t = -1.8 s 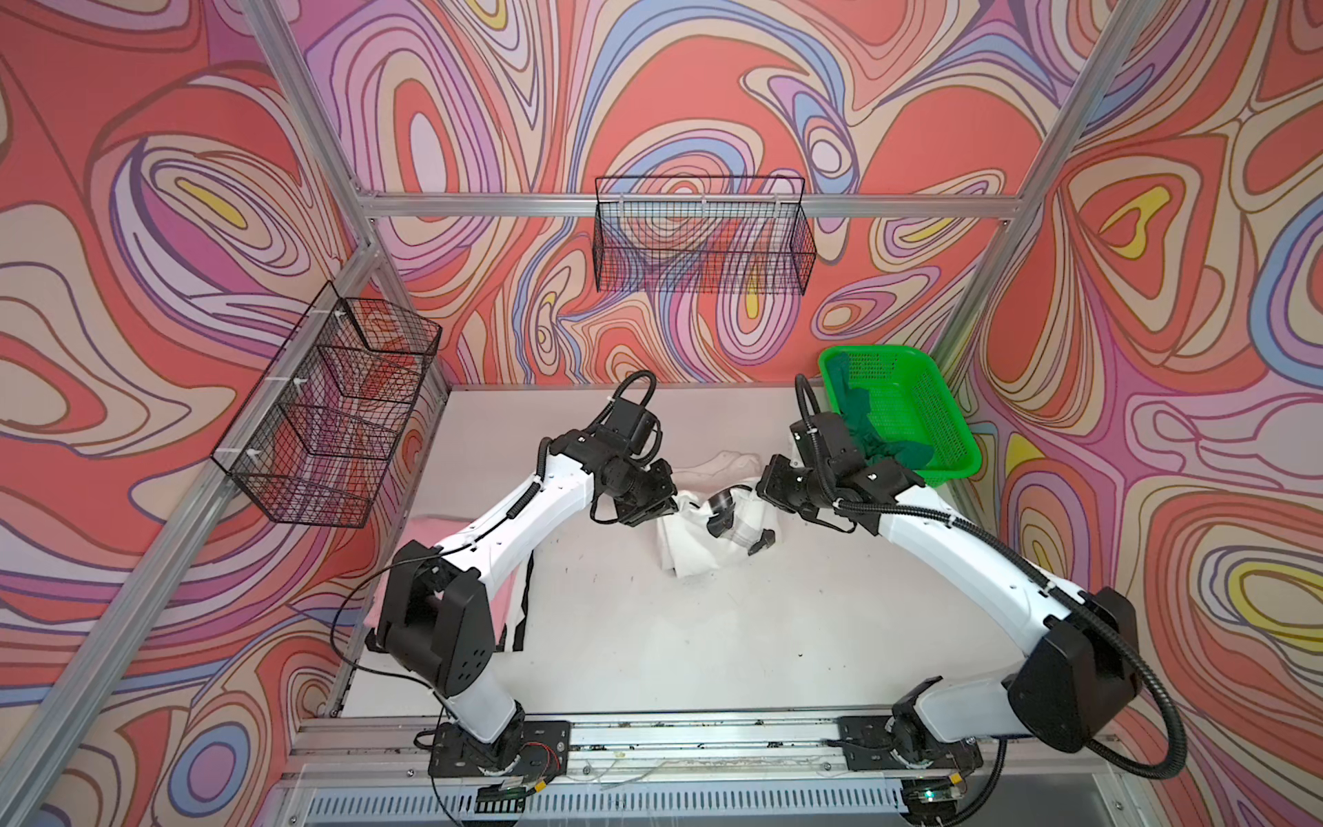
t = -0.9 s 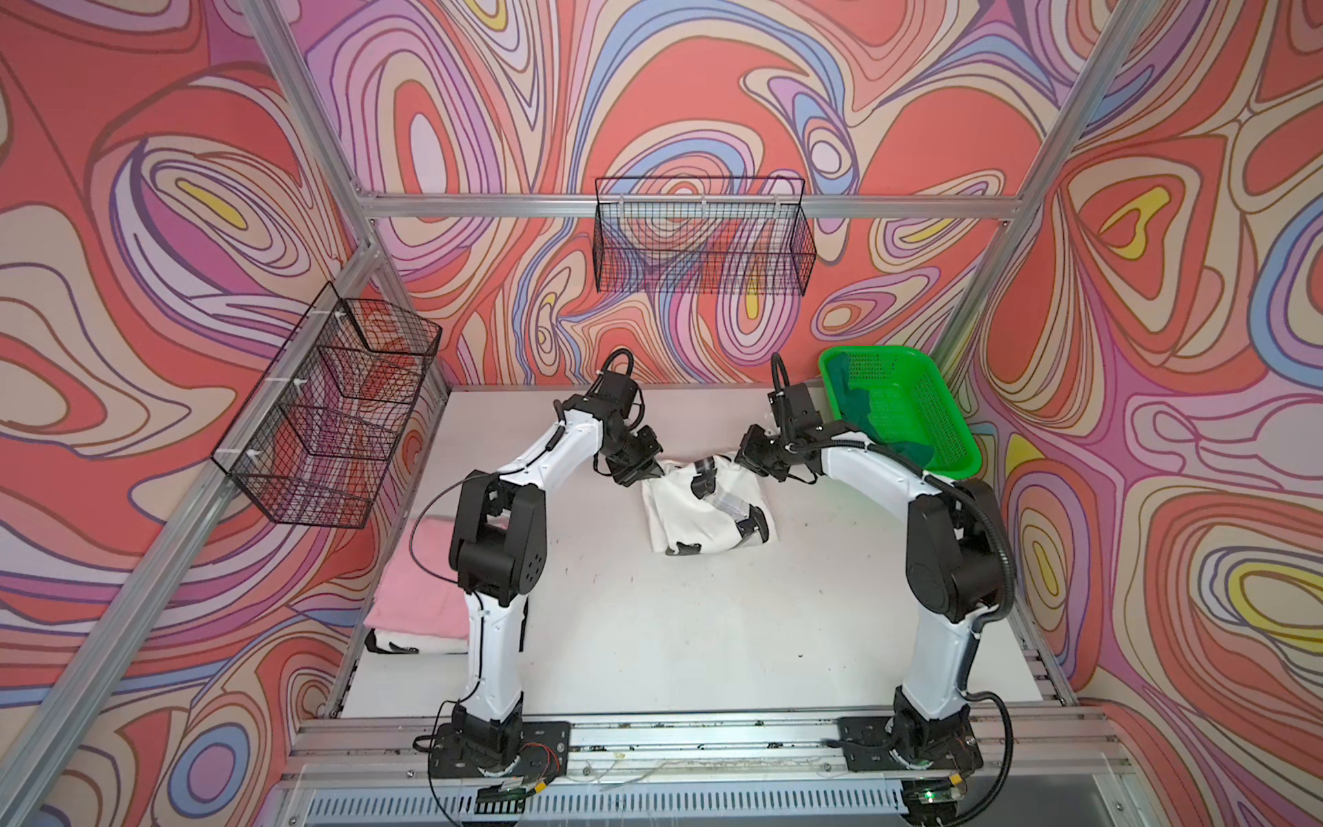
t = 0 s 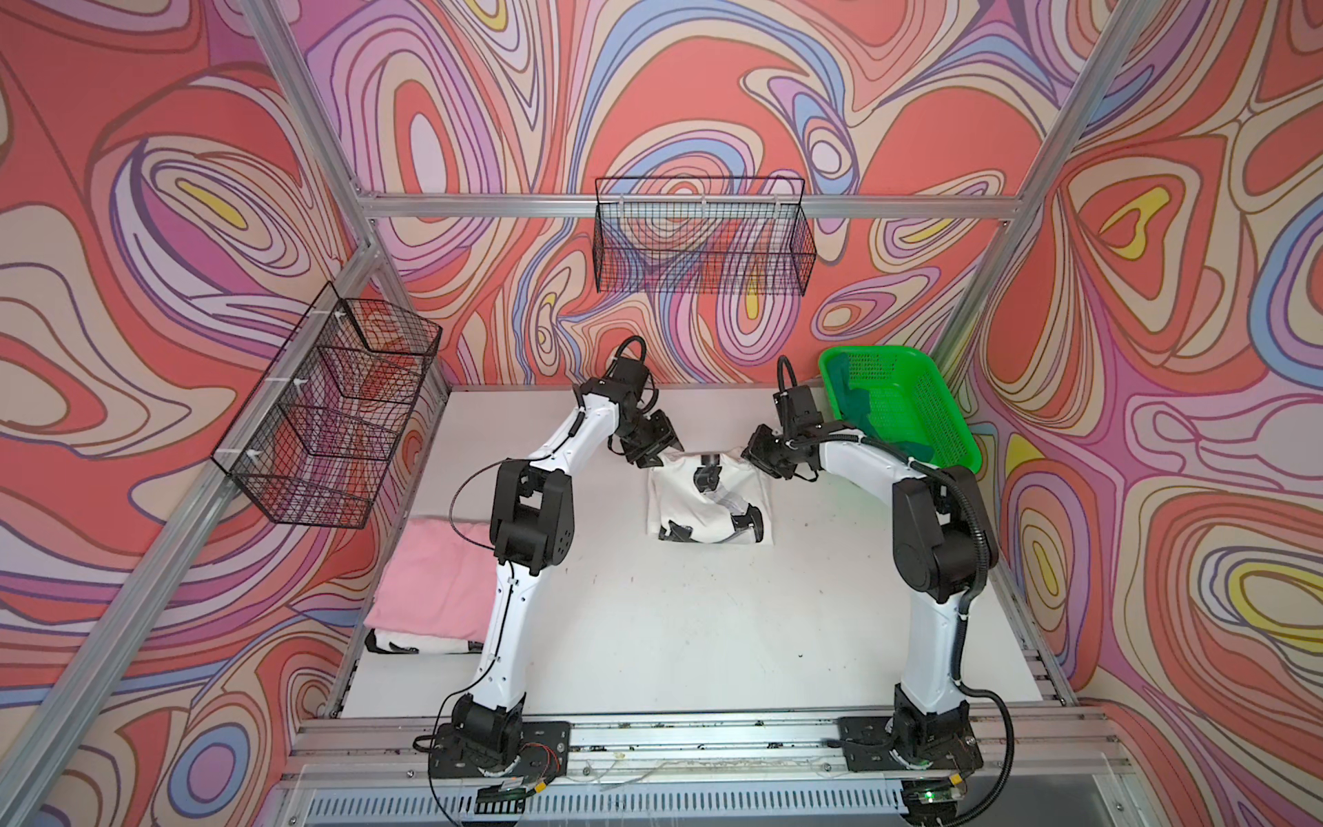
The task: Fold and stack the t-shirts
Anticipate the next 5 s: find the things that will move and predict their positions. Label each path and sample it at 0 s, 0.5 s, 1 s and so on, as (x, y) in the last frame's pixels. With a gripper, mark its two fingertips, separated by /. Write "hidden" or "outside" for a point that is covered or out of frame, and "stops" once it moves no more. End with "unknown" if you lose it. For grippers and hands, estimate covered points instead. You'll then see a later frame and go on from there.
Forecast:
robot's left gripper: (664, 462)/(683, 448) (645, 484)/(676, 460) (696, 495)/(723, 475) (673, 514)/(700, 494) (670, 497)/(691, 483) (660, 500)/(682, 490) (675, 504)/(677, 503) (662, 511)/(662, 511) (647, 504)/(672, 493) (623, 501)/(659, 486) (635, 506)/(669, 490)
robot's right gripper: (743, 453)/(754, 461) (739, 450)/(756, 459) (731, 466)/(734, 468) (733, 458)/(740, 462) (738, 446)/(755, 454) (735, 473)/(752, 482) (734, 476)/(750, 484) (738, 485)/(754, 494) (738, 484)/(759, 494) (755, 477)/(782, 488) (751, 492)/(778, 503)

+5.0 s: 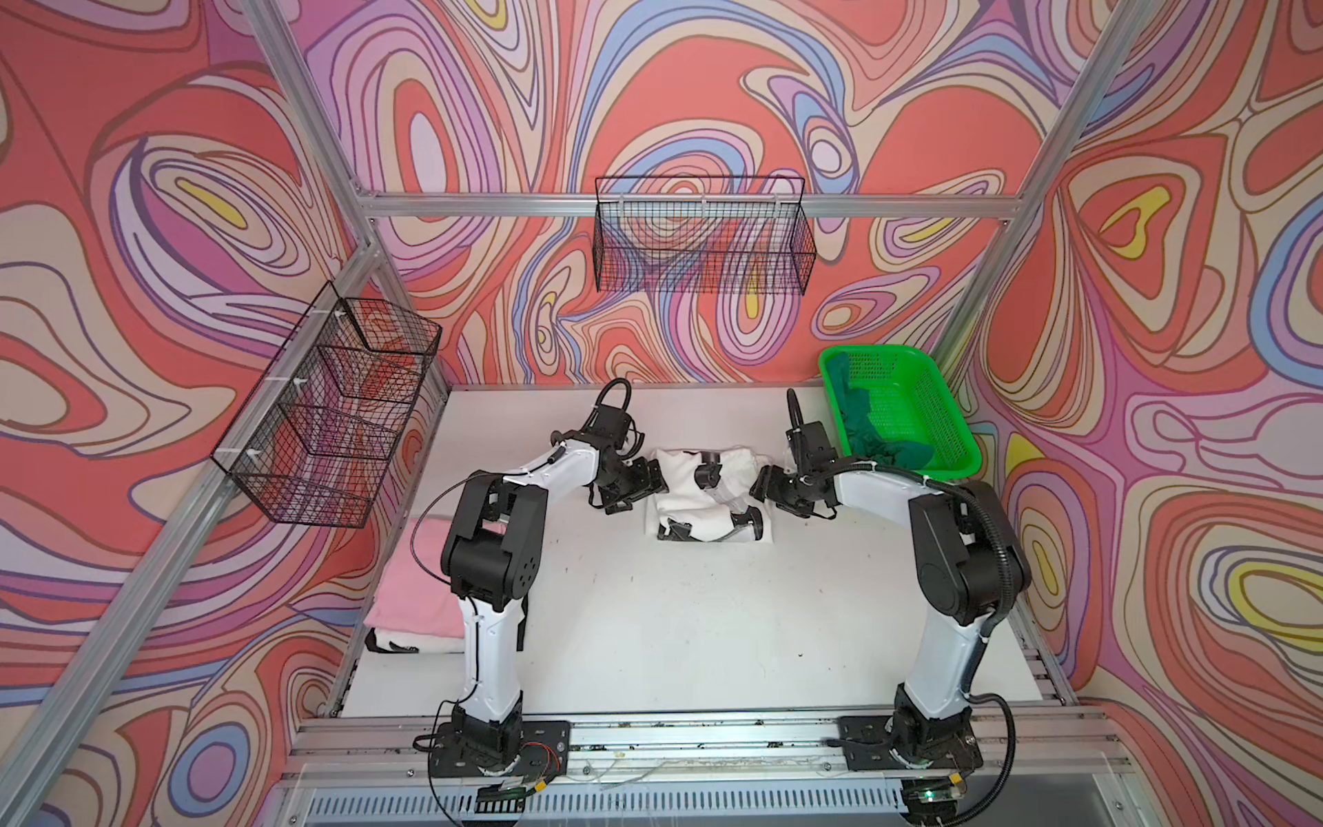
white t-shirt with black print: (709, 496) (709, 496) (709, 496) (711, 498) (709, 500) (706, 500) (677, 504) (608, 514) (540, 523) (493, 535) (478, 550)
robot's left gripper: (635, 506)/(669, 490) (659, 507)/(688, 495) (666, 507)/(688, 498) (677, 510)/(684, 507) (682, 510)/(684, 509) (683, 501)/(685, 499) (678, 485)/(681, 484) (620, 468)/(622, 467) (510, 483)/(513, 481) (462, 530)/(465, 527) (443, 543)/(447, 541)
robot's right gripper: (751, 492)/(778, 503) (743, 488)/(767, 500) (742, 488)/(762, 499) (742, 494)/(752, 499) (737, 500)/(740, 502) (727, 506)/(729, 507) (718, 492)/(720, 493) (655, 483)/(658, 484) (533, 507)/(535, 507) (480, 551)/(483, 551) (468, 564)/(471, 563)

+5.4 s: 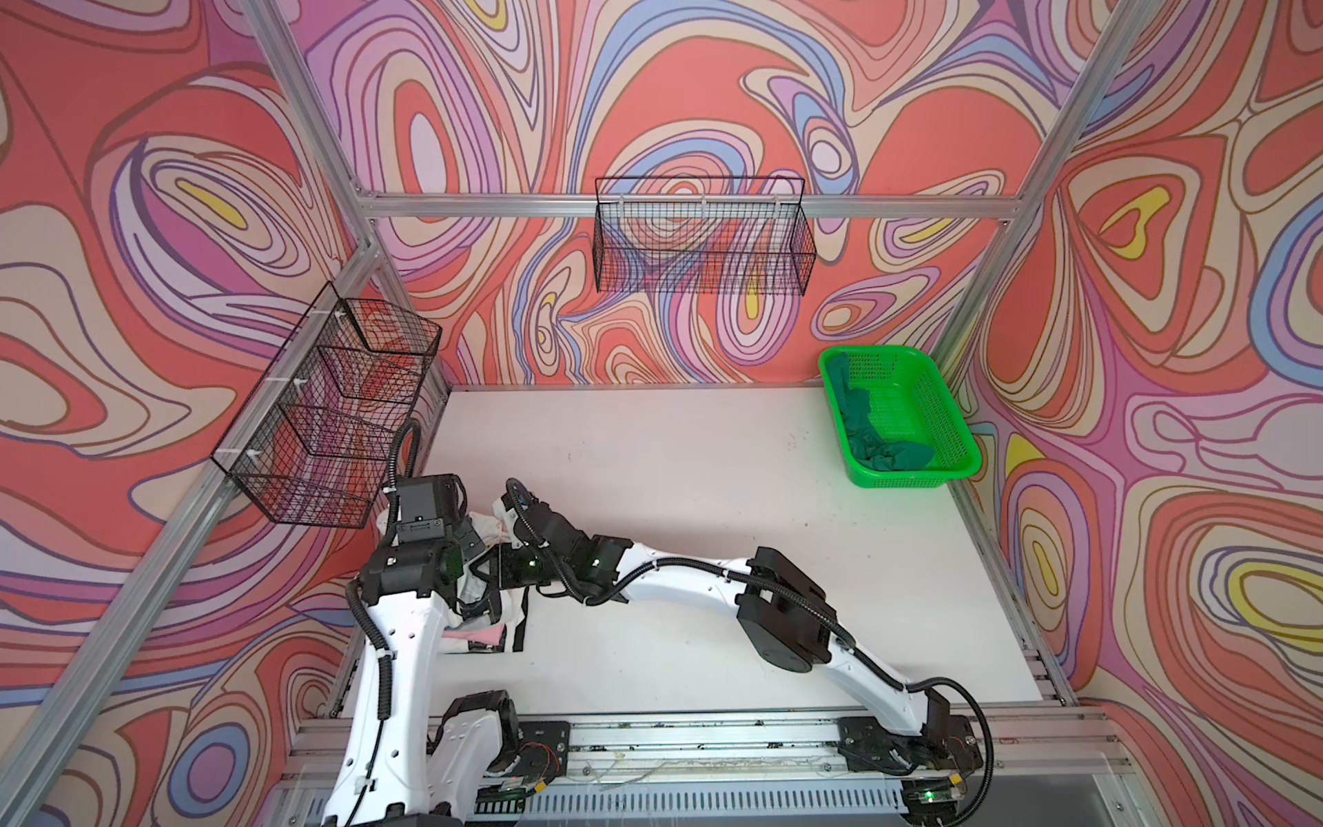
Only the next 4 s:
white t-shirt with black print: (467, 562) (459, 579) (455, 587) (451, 588) (444, 587) (442, 588) (441, 583) stops
robot's left gripper: (433, 549)/(448, 540) (413, 560)/(461, 526) (418, 560)/(468, 523) (443, 546)/(497, 512) (467, 539)/(523, 515) (465, 543)/(520, 527) (477, 518)/(529, 507) (488, 506)/(539, 498) (490, 504)/(541, 497)
robot's right gripper: (470, 569)/(473, 568) (473, 572)/(476, 572) (483, 574)/(497, 574) (503, 538)/(543, 537) (726, 474)/(773, 486) (905, 497)/(957, 530) (877, 493)/(926, 517) (845, 477)/(893, 488) (843, 477)/(891, 488)

